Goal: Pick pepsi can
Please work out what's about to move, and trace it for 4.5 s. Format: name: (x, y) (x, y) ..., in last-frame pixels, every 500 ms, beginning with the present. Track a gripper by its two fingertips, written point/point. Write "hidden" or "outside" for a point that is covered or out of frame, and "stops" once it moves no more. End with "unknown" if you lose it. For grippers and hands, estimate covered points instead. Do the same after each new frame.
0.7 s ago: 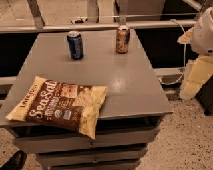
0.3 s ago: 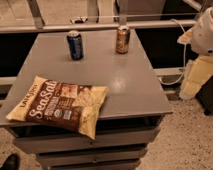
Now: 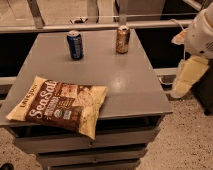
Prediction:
blue Pepsi can: (75, 45) (75, 45) (75, 45) (75, 45) (75, 45) (75, 45) (74, 45) (73, 45) (73, 43) (73, 39)
robot gripper: (176, 95)/(173, 41) (137, 81)/(144, 38) (115, 75)/(127, 37) (103, 73)/(117, 37) (84, 70)/(102, 38) (66, 64)/(86, 36) (59, 58)/(79, 33) (58, 53)/(77, 32) (63, 48)/(78, 33) (66, 42)/(79, 31)

